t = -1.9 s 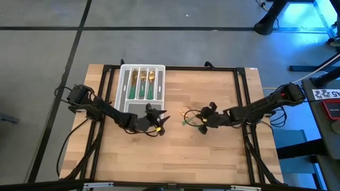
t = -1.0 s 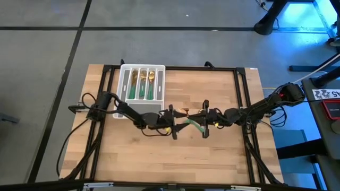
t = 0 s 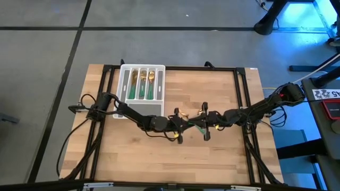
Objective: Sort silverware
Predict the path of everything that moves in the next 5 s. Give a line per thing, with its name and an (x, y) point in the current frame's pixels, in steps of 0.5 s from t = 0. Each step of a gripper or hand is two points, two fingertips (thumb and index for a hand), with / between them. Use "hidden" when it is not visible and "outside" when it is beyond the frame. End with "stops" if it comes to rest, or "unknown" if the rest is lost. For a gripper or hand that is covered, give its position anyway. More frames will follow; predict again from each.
gold fork with green handle: (189, 118) (175, 116) (157, 99) (143, 85) stops
robot's left gripper: (195, 125)/(195, 126) (179, 116)/(179, 116) (148, 98)/(148, 98) (139, 98)/(139, 98) (139, 98)/(139, 98) (137, 96)/(139, 96) (140, 83)/(144, 84) (170, 100)/(172, 105) (186, 108)/(189, 113) (194, 112)/(197, 118) (194, 113)/(196, 118)
robot's right gripper: (188, 119)/(188, 119) (188, 122)/(188, 116) (190, 120)/(192, 112) (190, 123)/(191, 115) (190, 124)/(190, 117) (190, 125)/(190, 117) (194, 123)/(196, 116) (199, 115)/(202, 109) (208, 108)/(212, 102) stops

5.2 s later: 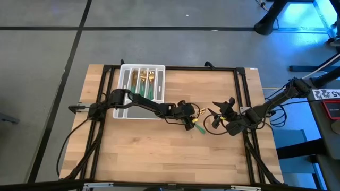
gold spoon with green handle: (194, 117) (191, 120) (177, 99) (164, 92) (152, 86) stops
gold knife with green handle: (192, 121) (192, 122) (187, 129) (187, 130) (187, 130) (187, 131) (187, 131) (187, 131) (187, 131) (187, 128) (185, 125)
human hand: outside outside outside outside outside outside outside outside (10, 33)/(16, 33) (25, 71)/(32, 70) outside
robot's left gripper: (193, 113)/(194, 117) (193, 119)/(193, 119) (181, 100)/(181, 100) (152, 82)/(152, 82) (150, 82)/(150, 82) (151, 80)/(156, 81) (163, 107)/(165, 111) (158, 110)/(160, 113) stops
robot's right gripper: (208, 108)/(212, 103) (207, 109)/(211, 103) (206, 111)/(210, 105) (207, 109)/(211, 104) (208, 107)/(212, 101) (206, 113)/(210, 107) (198, 135)/(197, 127) (188, 134)/(187, 128) (187, 131)/(187, 130) (186, 130)/(186, 129) (182, 125)/(182, 124)

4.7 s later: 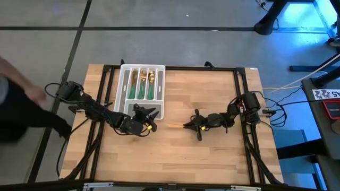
gold knife with green handle: (186, 126) (184, 124) (182, 122) (181, 121) (180, 120) (180, 120) (180, 120) (180, 120) (169, 125) (164, 128) (165, 130)
robot's left gripper: (156, 109)/(159, 111) (156, 109)/(158, 112) (166, 119)/(168, 122) (181, 118)/(182, 125) (178, 116)/(181, 126) (176, 115)/(179, 122) (178, 119)/(178, 121) (178, 122)/(178, 122) (171, 127)/(171, 128) (157, 129)/(158, 131) (156, 133)/(157, 140)
robot's right gripper: (183, 126)/(183, 126) (182, 124)/(182, 123) (182, 121)/(182, 121) (180, 121)/(180, 120) (180, 121)/(180, 120) (180, 121)/(180, 120) (180, 120)/(180, 119) (179, 120)/(179, 119) (173, 134)/(172, 127) (163, 130)/(164, 126) (166, 133)/(166, 132)

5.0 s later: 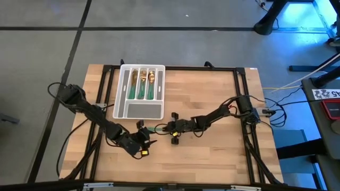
gold knife with green handle: (165, 130) (167, 133) (169, 136) (171, 139) stops
robot's left gripper: (156, 133)/(157, 140) (160, 136)/(162, 144) (159, 136)/(160, 142) (159, 142)/(159, 142) (161, 139)/(162, 139) (161, 136)/(162, 141) (158, 134)/(160, 143) (158, 133)/(160, 141) (158, 136)/(160, 145) (157, 135)/(158, 143) (154, 137)/(155, 145)
robot's right gripper: (166, 133)/(166, 132) (166, 138)/(166, 138) (167, 138)/(167, 138) (170, 142)/(169, 136) (170, 139)/(170, 137) (169, 138)/(169, 137) (167, 138)/(167, 138) (168, 140)/(167, 138) (165, 139)/(165, 136) stops

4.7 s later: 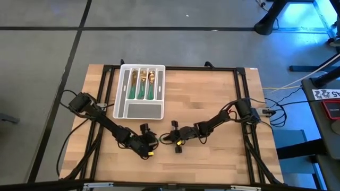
robot's left gripper: (156, 136)/(157, 145) (154, 139)/(155, 145) (155, 145)/(156, 145) (157, 141)/(157, 141) (157, 139)/(158, 143) (156, 141)/(157, 148) (155, 147)/(155, 147) (155, 147)/(155, 147) (156, 146)/(156, 146) (161, 142)/(161, 143) (159, 145)/(159, 150)
robot's right gripper: (165, 139)/(165, 139) (164, 138)/(164, 136) (164, 142)/(163, 136) (165, 141)/(165, 140) (164, 140)/(164, 140) (163, 139)/(163, 139) (165, 146)/(164, 144) (167, 144)/(166, 140) (169, 146)/(167, 140) (168, 144)/(168, 143) (166, 144)/(166, 143)

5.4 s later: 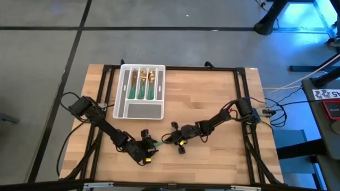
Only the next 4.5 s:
gold knife with green handle: (168, 141) (168, 141) (168, 141) (167, 141) (165, 141) (145, 102) (134, 84) stops
robot's left gripper: (158, 143)/(159, 150) (158, 141)/(159, 148) (160, 142)/(161, 145) (161, 144)/(161, 146) (161, 143)/(161, 145) (135, 104)/(136, 105) (126, 88)/(128, 88) (129, 87)/(131, 88) (131, 80)/(138, 84) (144, 86)/(148, 91)
robot's right gripper: (165, 142)/(165, 141) (164, 143)/(163, 142) (164, 143)/(164, 142) (164, 145)/(163, 141) (179, 125)/(179, 118) (195, 115)/(198, 110) (195, 116)/(198, 111) (197, 121)/(199, 116) (199, 122)/(201, 116) (210, 112)/(211, 107)

